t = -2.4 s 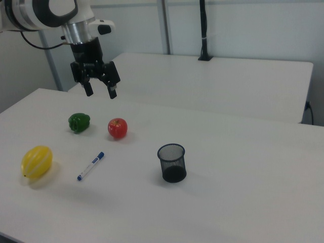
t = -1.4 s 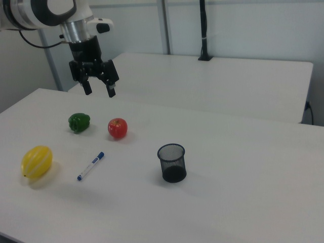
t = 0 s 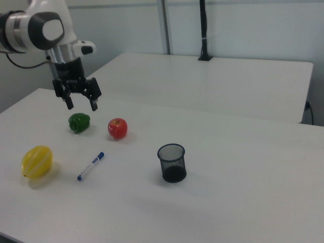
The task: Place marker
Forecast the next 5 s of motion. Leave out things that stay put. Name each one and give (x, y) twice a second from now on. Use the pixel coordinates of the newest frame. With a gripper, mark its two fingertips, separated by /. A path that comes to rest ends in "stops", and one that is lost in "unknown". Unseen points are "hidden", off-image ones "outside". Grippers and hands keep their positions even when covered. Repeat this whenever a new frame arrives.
blue and white marker: (91, 166) (91, 166) (91, 166) (91, 166) (91, 166) (92, 166) (92, 166) (89, 150) (87, 130) (103, 126) (119, 122)
gripper: (95, 110)/(73, 109) (101, 131)/(80, 128) (99, 146)/(79, 143) (101, 159)/(83, 155) (103, 165)/(89, 162) (101, 165)/(93, 164) (99, 164)/(96, 164) (99, 158)/(95, 157) (91, 125)/(88, 125) (82, 108)/(79, 107) (118, 114)/(114, 114)

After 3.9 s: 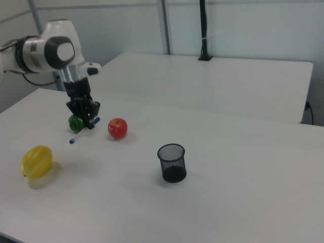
blue and white marker: (85, 131) (101, 127) (117, 123) (133, 119) (149, 112) (163, 110) (171, 114) (174, 125) (173, 139) (173, 139) (174, 151)
gripper: (93, 131)/(90, 130) (81, 108)/(78, 107) (113, 113)/(109, 113) (141, 116)/(137, 116) (155, 106)/(150, 106) (174, 101)/(170, 101) (182, 103)/(178, 102) (181, 120)/(177, 119) (179, 134)/(175, 133) (179, 134)/(175, 133) (183, 135)/(170, 132)

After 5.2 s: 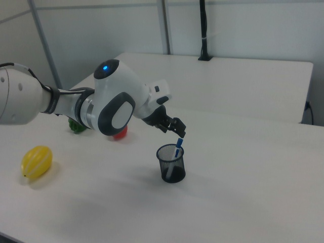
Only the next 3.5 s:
gripper: (184, 135)/(168, 131) (180, 128)/(159, 124) (149, 110)/(129, 108) (111, 107)/(90, 106) (89, 100)/(66, 98) (97, 101)/(74, 99) (101, 100)/(78, 98) (101, 97)/(78, 95)

